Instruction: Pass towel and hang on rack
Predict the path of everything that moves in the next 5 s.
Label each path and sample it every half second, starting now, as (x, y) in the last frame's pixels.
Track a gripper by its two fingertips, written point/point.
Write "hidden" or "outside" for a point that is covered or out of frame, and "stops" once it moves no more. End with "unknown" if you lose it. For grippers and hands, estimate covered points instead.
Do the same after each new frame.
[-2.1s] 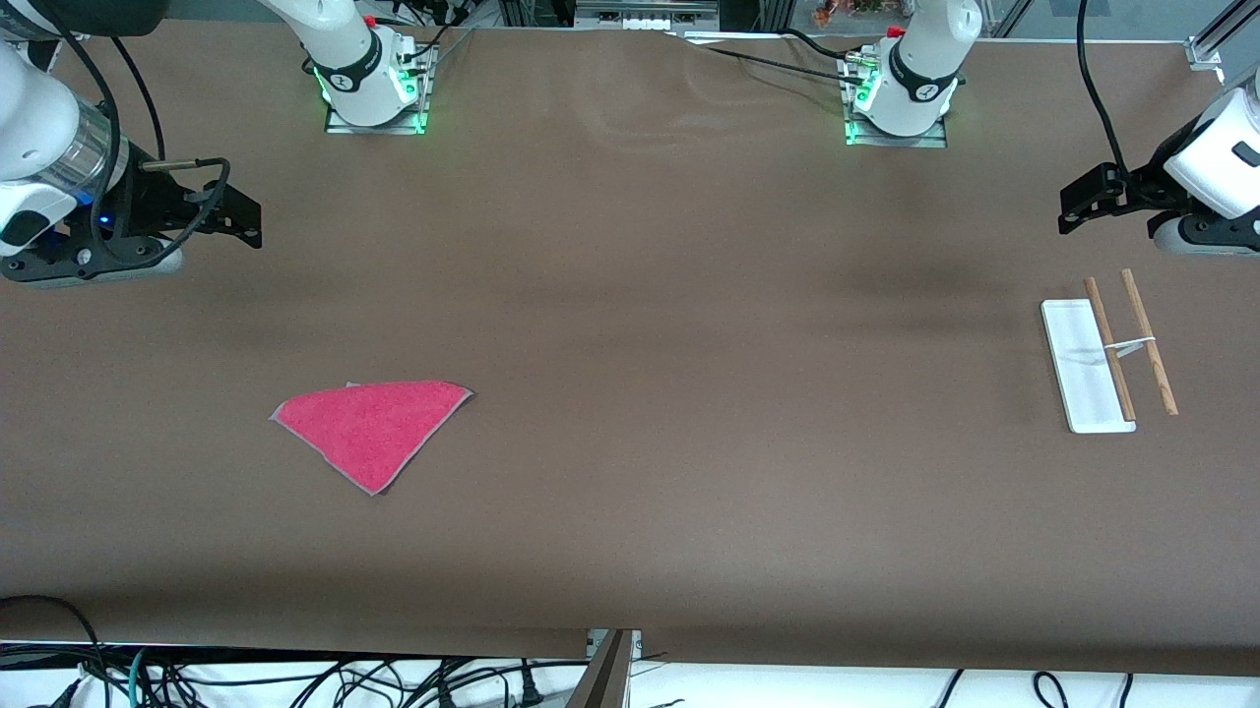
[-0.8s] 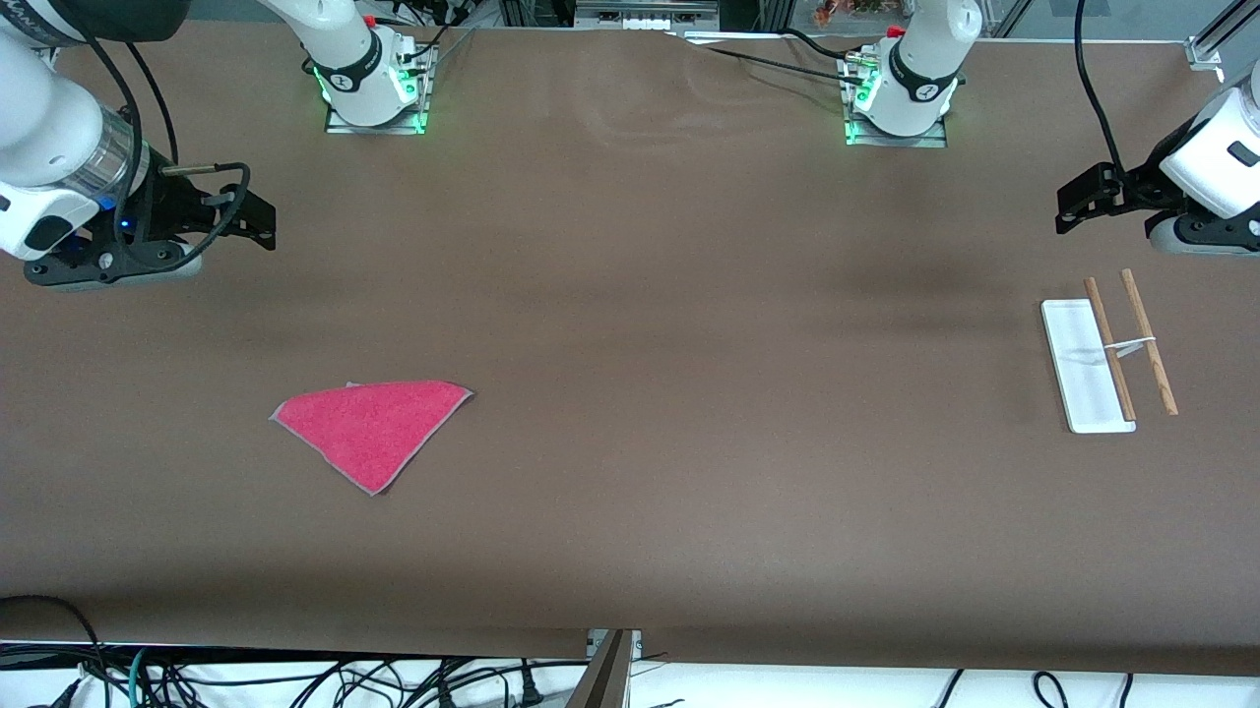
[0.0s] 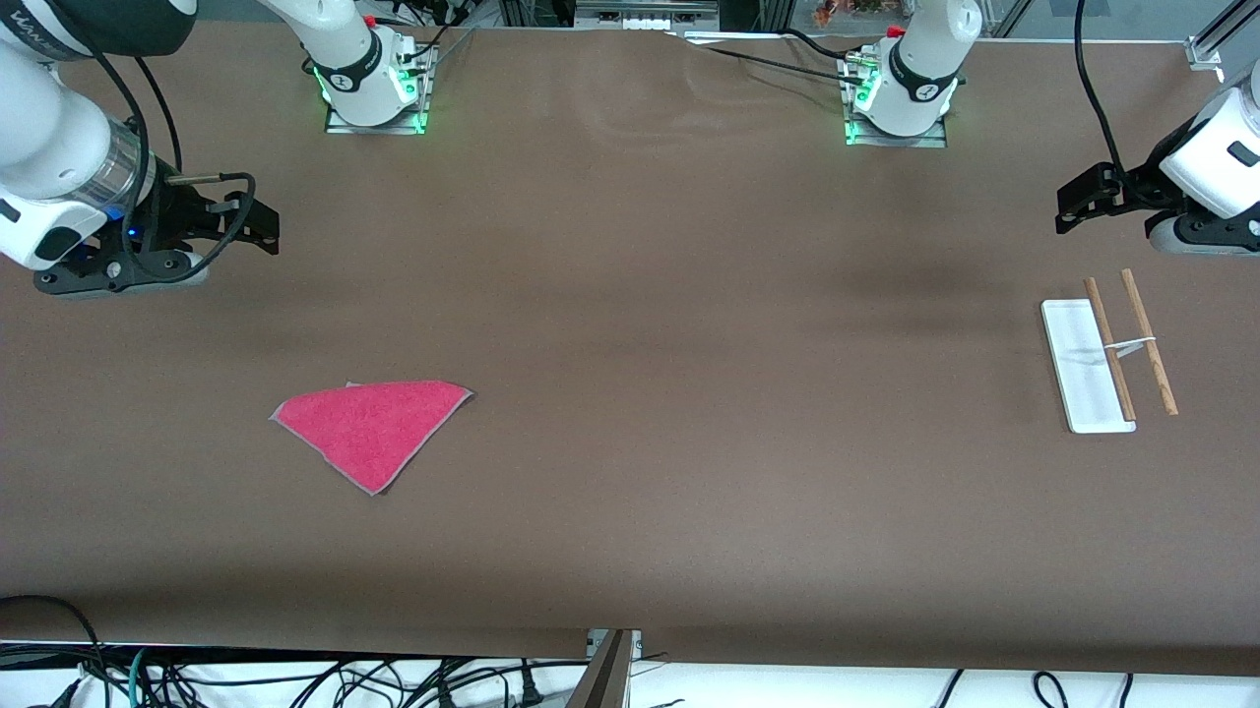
pink towel: (372, 427) (372, 427) (372, 427) (372, 427) (372, 427) (372, 427) (373, 429) (377, 428) (381, 425) (386, 421) (384, 399)
robot's right gripper: (193, 256)/(271, 247) (196, 261)/(274, 252) (251, 353)/(319, 330) (318, 436)/(358, 387) (341, 487)/(365, 433) (365, 515)/(381, 462) (366, 523)/(384, 472) (371, 510)/(379, 489) (388, 471)/(388, 470) (362, 418)/(362, 417) (348, 358)/(348, 357)

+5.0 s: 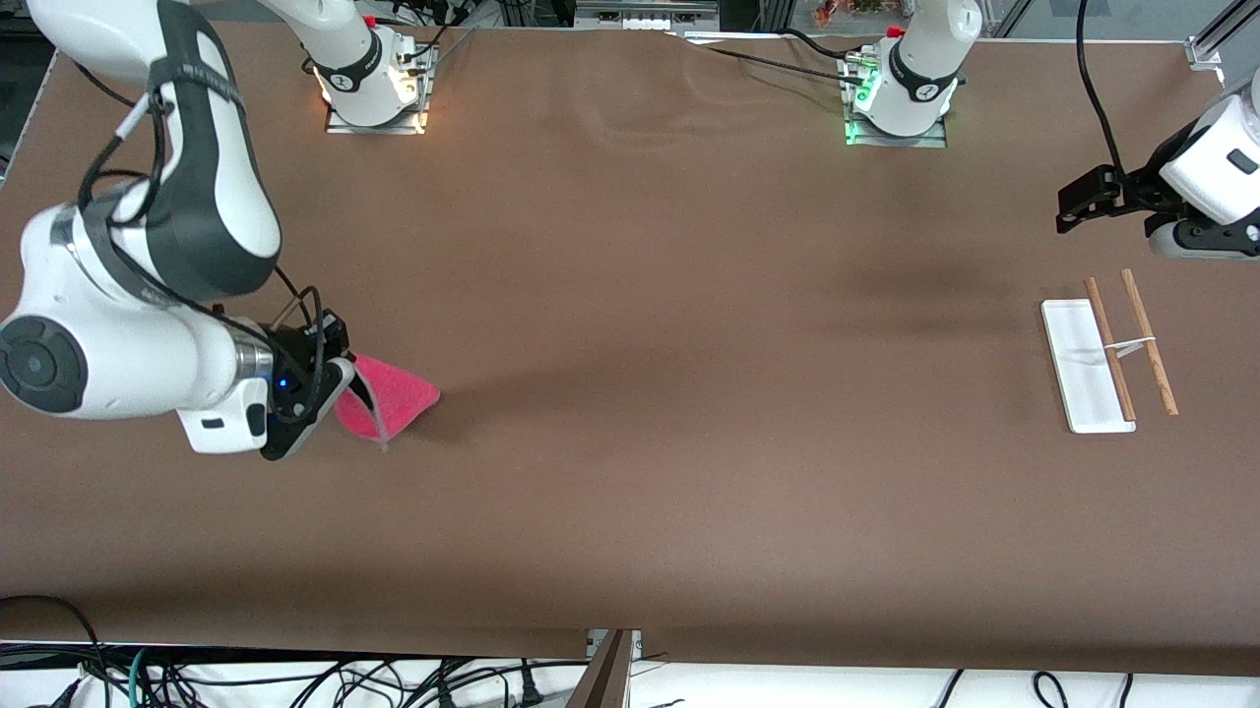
pink towel: (384, 399) (435, 338) (545, 293) (633, 268) (714, 240) (716, 240) (719, 240) (721, 238) (722, 236) (751, 252) (780, 267)
robot's left gripper: (1061, 224)/(1142, 228) (1031, 218)/(1106, 223) (997, 211)/(1065, 232) (919, 204)/(959, 249) (882, 204)/(897, 266) (850, 218)/(841, 287) (805, 240)/(790, 306) (741, 249)/(730, 297) (732, 269)/(732, 271) (735, 272)/(735, 273) (752, 274)/(752, 275)
robot's right gripper: (348, 358)/(348, 357) (401, 292)/(402, 291) (508, 240)/(509, 239) (637, 201)/(638, 200) (722, 180)/(724, 180) (742, 173)/(744, 172) (743, 174)/(744, 173) (743, 174)/(745, 174) (743, 175)/(745, 174) (732, 177)/(755, 176) (669, 212)/(733, 214)

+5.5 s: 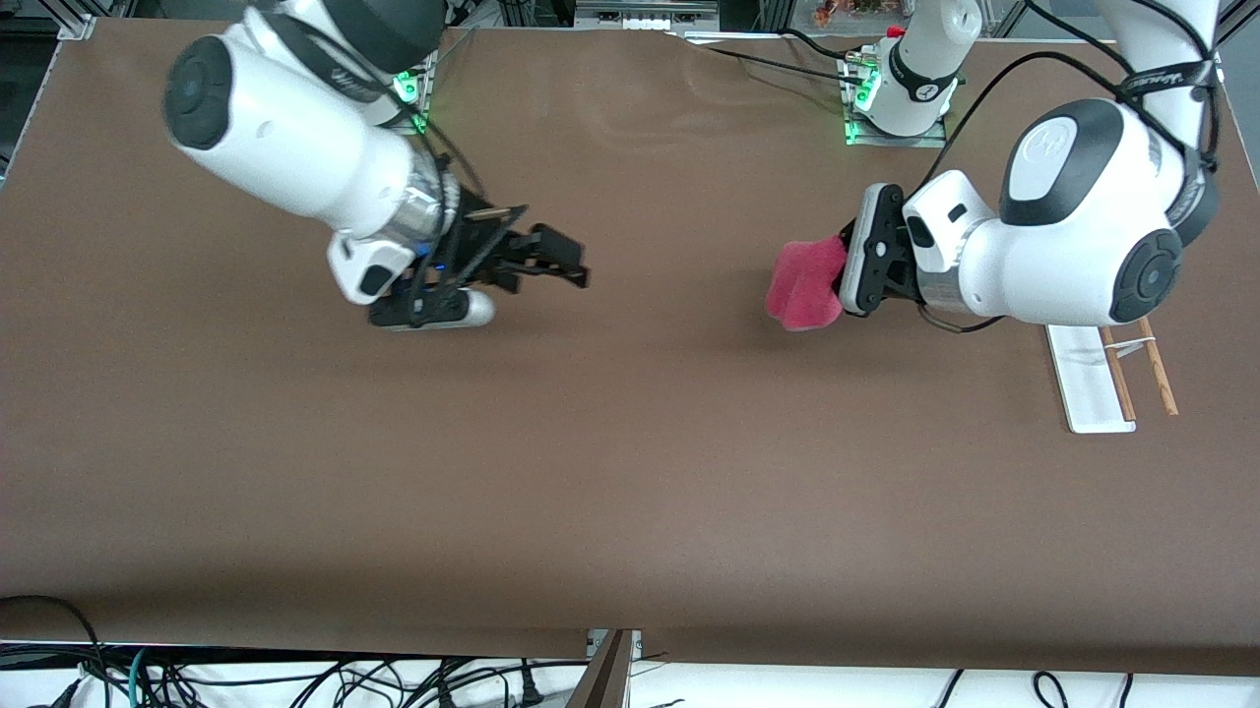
pink towel: (809, 283) (943, 323) (1065, 336) (1134, 330) (1139, 333) (1134, 336) (1126, 336) stops
robot's left gripper: (821, 257)/(821, 259) (974, 288)/(974, 289) (1119, 297)/(1119, 299) (1180, 298)/(1180, 299) (1190, 304)/(1191, 306) (1181, 302)/(1201, 333) (1182, 306)/(1212, 346) (1258, 297)/outside (1237, 287)/outside (1137, 287)/(1192, 334) (1025, 267)/(1096, 288)
robot's right gripper: (517, 286)/(581, 280) (311, 332)/(379, 317) (218, 298)/(293, 284) (209, 290)/(286, 276) (203, 290)/(280, 275) (179, 285)/(258, 273) (177, 285)/(258, 272) (178, 284)/(259, 271) (181, 278)/(261, 265) (173, 280)/(252, 269) (172, 281)/(251, 270)

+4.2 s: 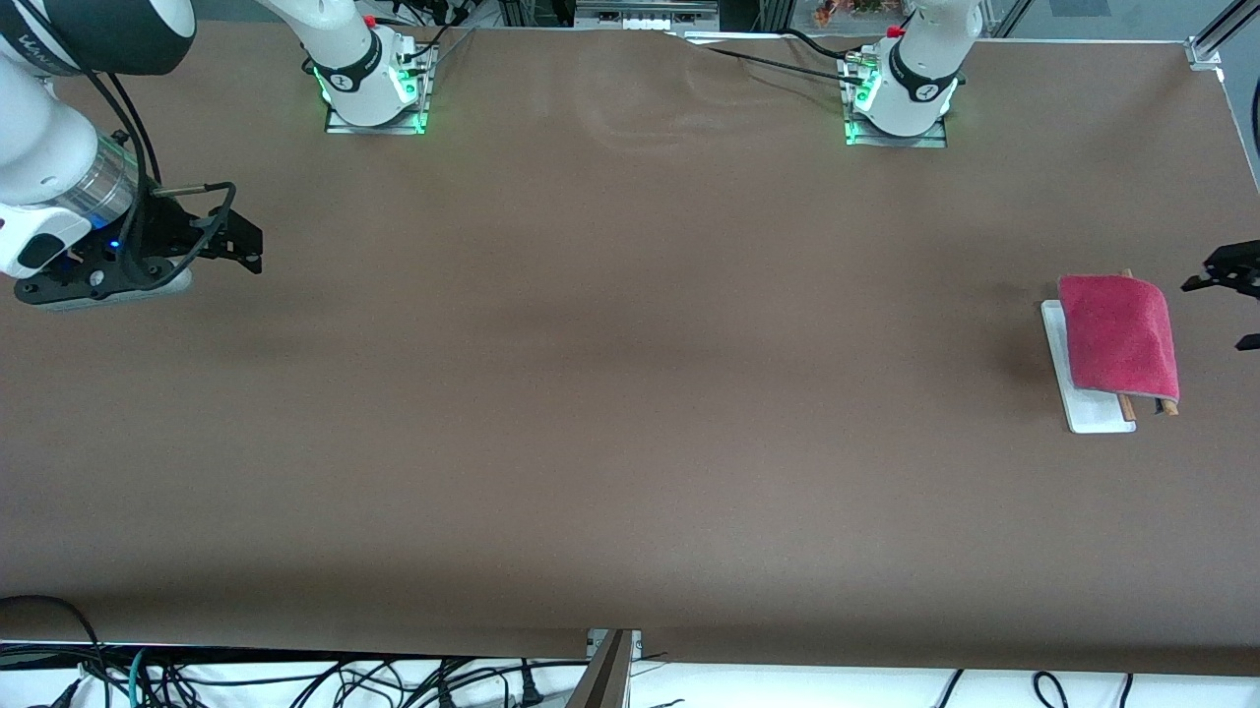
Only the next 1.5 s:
robot's left gripper: (1186, 287)/(1237, 340) (1088, 279)/(1150, 317) (1020, 277)/(1096, 287) (1026, 269)/(1102, 274)

